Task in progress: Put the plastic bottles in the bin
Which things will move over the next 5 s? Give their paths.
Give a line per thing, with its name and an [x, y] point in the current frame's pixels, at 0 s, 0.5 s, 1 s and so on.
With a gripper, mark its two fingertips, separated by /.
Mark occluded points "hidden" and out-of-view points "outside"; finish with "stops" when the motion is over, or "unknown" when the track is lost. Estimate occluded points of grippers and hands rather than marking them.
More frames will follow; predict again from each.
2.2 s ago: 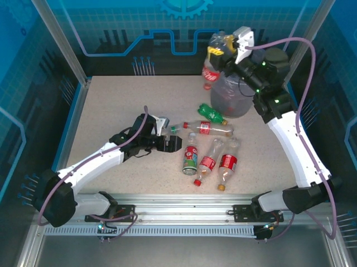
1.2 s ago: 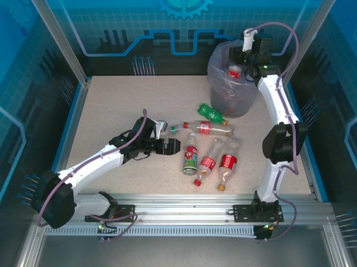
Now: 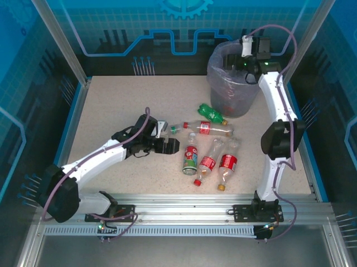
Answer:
clear bottle with green neck band: [165, 132] [165, 132] [165, 132] [164, 132] [160, 129] [161, 119] [169, 121] [179, 126] [180, 125] [188, 112] [213, 83]
robot's left gripper: [160, 145]/[177, 147] [155, 124]/[172, 130] [152, 124]/[167, 134] [153, 128]/[164, 137] [153, 132]/[161, 139] [154, 121]/[162, 126] [163, 131]/[170, 133] [175, 132]/[181, 134] [177, 131]/[183, 133] [176, 129]/[187, 131] [174, 138]/[187, 139]
robot's right gripper: [226, 61]/[245, 60] [238, 68]/[260, 65] [238, 104]/[259, 102] [234, 113]/[252, 114] [233, 114]/[252, 115] [216, 114]/[231, 113] [185, 115]/[196, 114] [176, 113]/[184, 113] [177, 110]/[181, 111] [181, 104]/[186, 104] [210, 63]/[218, 60]

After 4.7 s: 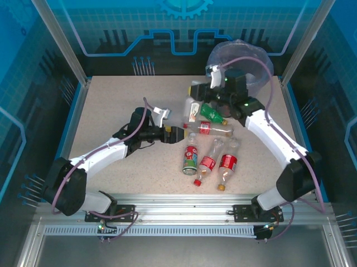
clear bottle with green neck band: [192, 105] [227, 68] hidden hidden [238, 80] stops
Qoo bottle with white cap: [191, 155] [191, 155] [191, 155] [191, 155] [191, 155] [191, 155] [191, 155] [190, 155] [189, 151] [187, 135] [190, 129]
robot's left gripper: [175, 131]/[186, 134] [175, 142]/[189, 144] [176, 149]/[191, 153] [176, 151]/[191, 154] [177, 153]/[192, 156] [178, 154]/[195, 158] [181, 160]/[198, 165] [179, 163]/[194, 167] [181, 163]/[191, 166] [179, 147]/[188, 149] [185, 143]/[193, 145]
robot's right gripper: [190, 89]/[195, 88] [225, 47]/[235, 43] [234, 45]/[242, 42] [239, 59]/[247, 56] [236, 57]/[249, 54] [238, 51]/[256, 48] [235, 80]/[253, 79] [235, 86]/[253, 86] [233, 92]/[250, 93] [227, 94]/[241, 94] [203, 109]/[214, 111]

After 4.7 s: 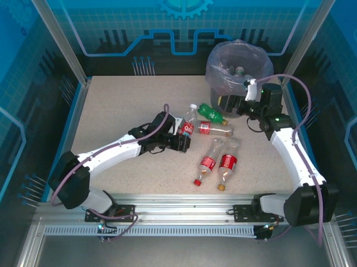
Qoo bottle with white cap: [187, 129] [192, 129] [193, 127] [194, 125] [210, 92] [235, 57] hidden [245, 70] [248, 72] stops
robot's left gripper: [180, 141]/[189, 143] [188, 141]/[195, 143] [189, 140]/[195, 142] [185, 140]/[199, 144] [182, 145]/[196, 149] [178, 149]/[193, 152] [177, 153]/[192, 156] [177, 154]/[192, 156] [177, 153]/[193, 156] [184, 153]/[200, 158] [192, 157]/[207, 166]
robot's right gripper: [220, 99]/[232, 101] [194, 112]/[204, 114] [189, 115]/[195, 117] [190, 112]/[195, 113] [205, 78]/[214, 75] [231, 40]/[243, 35] [243, 47]/[254, 44] [241, 63]/[250, 60] [234, 67]/[252, 63] [233, 53]/[255, 51] [228, 81]/[247, 82]

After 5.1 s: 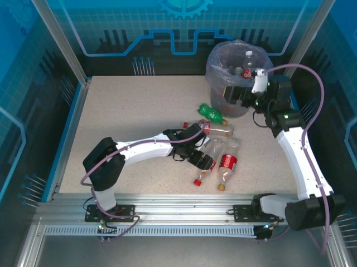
clear cola bottle with red cap: [209, 161] [209, 161] [208, 160] [192, 146] [189, 142] [190, 139] [198, 108] [210, 92] [222, 81] [235, 69] [238, 69]
robot's left gripper: [193, 157]/[208, 166] [198, 163]/[210, 171] [199, 165]/[208, 170] [185, 152]/[195, 157] [184, 147]/[193, 150] [185, 145]/[194, 148] [181, 145]/[197, 149] [180, 150]/[195, 154] stops
robot's right gripper: [227, 89]/[245, 90] [228, 111]/[245, 115] [227, 112]/[242, 116] [220, 113]/[234, 117] [188, 121]/[198, 124] [187, 118]/[194, 120] [193, 93]/[202, 92] [216, 49]/[229, 45] [238, 31]/[251, 28] [233, 48]/[244, 45] [230, 55]/[242, 52]

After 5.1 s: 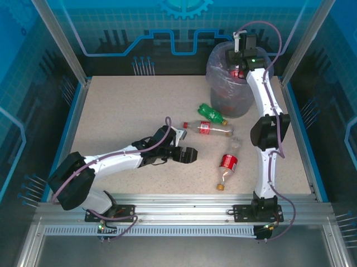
clear cola bottle with yellow cap: [228, 164] [228, 164] [228, 164] [228, 164] [227, 162] [223, 160] [205, 145] [192, 139] [190, 137] [193, 115] [199, 85]
robot's left gripper: [180, 152]/[196, 155] [181, 152]/[196, 155] [187, 153]/[202, 158] [210, 157]/[225, 166] [218, 162]/[232, 172] [216, 165]/[227, 172] [199, 147]/[209, 152] [185, 144]/[194, 148] [184, 141]/[193, 145] [179, 140]/[195, 145] [164, 139]/[181, 141]
robot's right gripper: [229, 55]/[243, 53] [230, 61]/[248, 58] [237, 54]/[260, 51] [240, 98]/[262, 100] [246, 110]/[267, 116] [246, 108]/[265, 115] [234, 109]/[250, 114] [192, 115]/[206, 117] [183, 115]/[195, 117] [185, 113]/[195, 114] [192, 66]/[205, 62]

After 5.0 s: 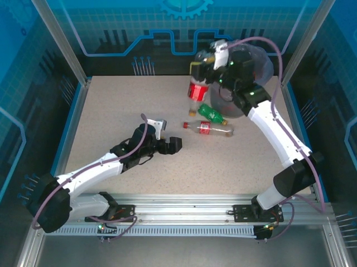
clear cola bottle with red cap: hidden [238, 71] [239, 71] [242, 72] [244, 72] [245, 72] [249, 71] [251, 71] stops
clear cola bottle with yellow cap: [199, 85] [235, 40] [234, 50] [232, 61] [231, 67] stops
robot's left gripper: [164, 139]/[181, 141] [165, 141]/[182, 143] [165, 141]/[181, 143] [165, 142]/[181, 144] [165, 142]/[181, 144] [166, 145]/[182, 147] [166, 146]/[182, 147] [166, 145]/[182, 147] [170, 138]/[187, 142] [182, 120]/[198, 127] [195, 115]/[206, 127]
robot's right gripper: [192, 65]/[205, 61] [235, 21]/[253, 19] [230, 30]/[245, 28] [224, 40]/[238, 36] [221, 51]/[238, 46] [224, 46]/[245, 41] [228, 50]/[241, 47] [227, 56]/[238, 54] [226, 51]/[243, 49] [231, 79]/[248, 77] [241, 108]/[259, 108]

